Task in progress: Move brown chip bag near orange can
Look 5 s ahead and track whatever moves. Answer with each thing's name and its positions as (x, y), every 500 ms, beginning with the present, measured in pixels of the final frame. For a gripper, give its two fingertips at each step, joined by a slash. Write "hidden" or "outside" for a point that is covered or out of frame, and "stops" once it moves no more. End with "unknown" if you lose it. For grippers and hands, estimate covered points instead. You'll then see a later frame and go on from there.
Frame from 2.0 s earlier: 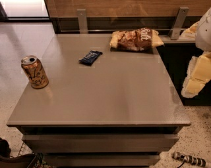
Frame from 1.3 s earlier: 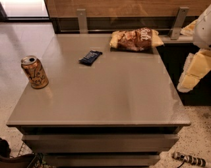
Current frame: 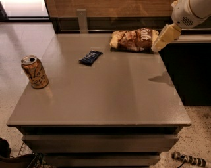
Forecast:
robot gripper with yellow fingers: (154, 50)/(172, 5) (151, 49)/(168, 8) (149, 43)/(163, 8) (145, 40)/(159, 10) (136, 43)/(150, 16) (132, 46)/(144, 20) (128, 49)/(140, 24) (126, 49)/(135, 28) (125, 46)/(132, 32) (125, 45)/(130, 34) (125, 45)/(130, 34)

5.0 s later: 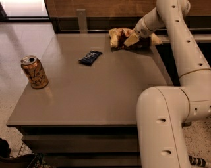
brown chip bag: (134, 39) (134, 39) (139, 33) (146, 26) (139, 30) (126, 40) (113, 50) (95, 62) (80, 70) (79, 71) (81, 75)
robot gripper with yellow fingers: (125, 45)/(130, 34) (126, 45)/(130, 34) (130, 39)/(135, 28) (138, 30)/(143, 19) (133, 34)/(137, 21) (122, 44)/(125, 30) (112, 55)/(112, 38) (96, 67)/(92, 50) (84, 76)/(75, 59) (83, 77)/(74, 60) (89, 83)/(67, 50)

